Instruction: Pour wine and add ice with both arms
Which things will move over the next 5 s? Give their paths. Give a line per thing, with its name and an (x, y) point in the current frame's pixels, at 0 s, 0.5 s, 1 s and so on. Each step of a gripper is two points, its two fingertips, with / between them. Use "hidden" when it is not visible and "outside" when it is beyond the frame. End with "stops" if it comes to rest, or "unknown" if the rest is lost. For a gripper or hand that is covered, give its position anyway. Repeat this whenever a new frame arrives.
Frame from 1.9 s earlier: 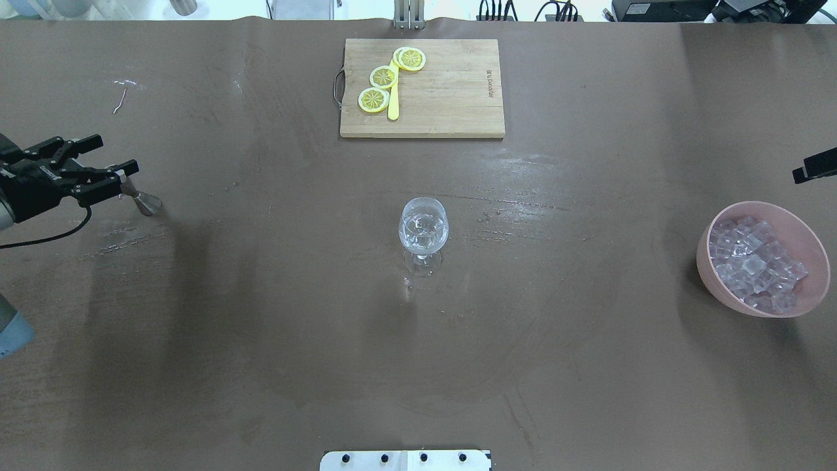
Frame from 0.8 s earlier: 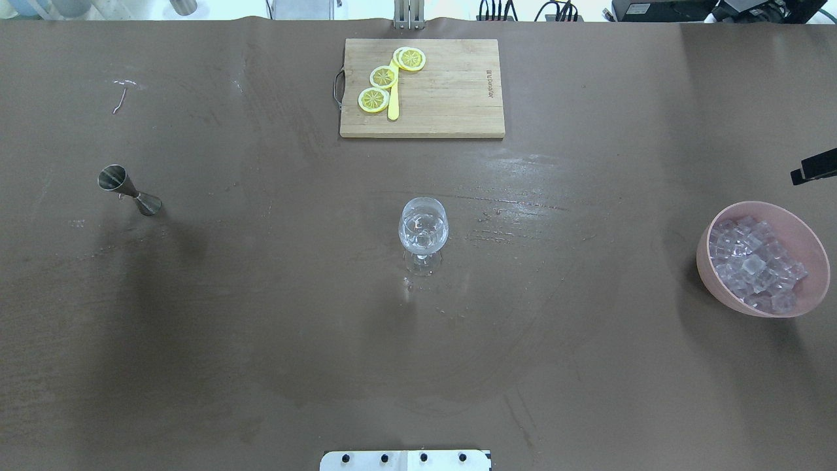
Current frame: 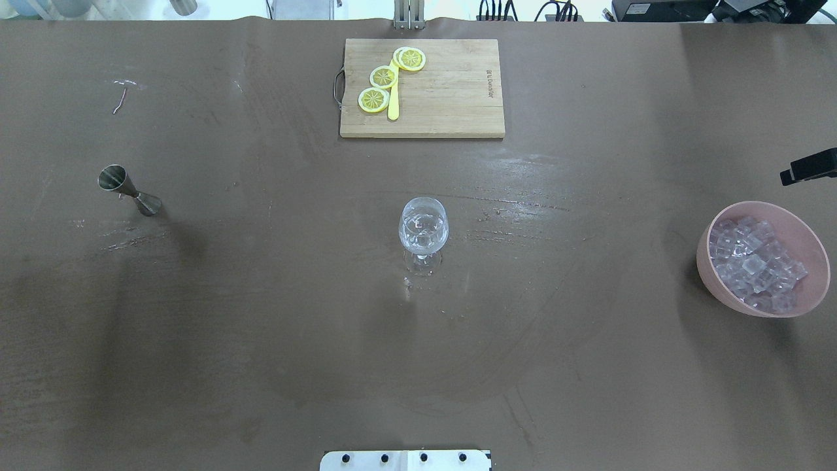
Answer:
clear ice cube: (751, 266) (751, 266) (751, 266) (751, 266) (751, 266) (751, 266) (751, 266) (749, 266) (740, 261) (676, 206) (581, 179)
robot's right gripper: (786, 179)/outside (759, 216)/(812, 211) (742, 256)/(794, 249) (730, 261)/(778, 253) (731, 259)/(775, 252) (737, 261)/(776, 255) (738, 263)/(776, 257) (745, 263)/(761, 260) (729, 252)/(745, 249) (669, 198)/(684, 195) (573, 167)/(590, 166)

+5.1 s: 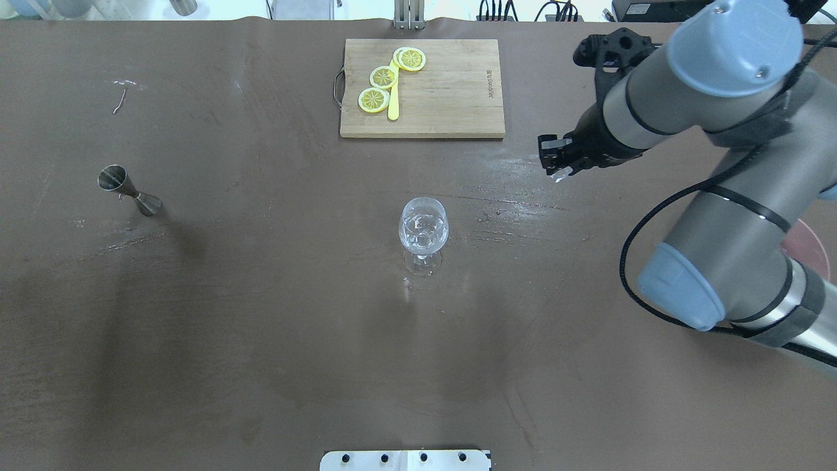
clear ice cube: (560, 174) (510, 189) (461, 204) (423, 217) (423, 220) (424, 223) (424, 229) stops
robot's right gripper: (553, 168)/(570, 168) (483, 193)/(502, 194) (431, 201)/(450, 203) (413, 209)/(432, 211) (414, 210)/(433, 212) (416, 208)/(435, 210) (402, 199)/(452, 203) (396, 197)/(459, 202) (407, 186)/(469, 190) (478, 146)/(540, 147) (620, 120)/(680, 116)

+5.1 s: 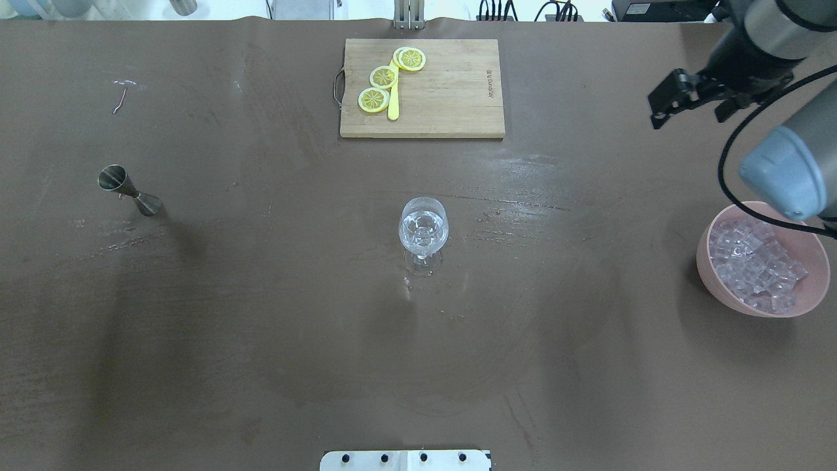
robot's right gripper: (654, 123)/(714, 117) (804, 166)/outside outside outside outside outside outside outside outside stops

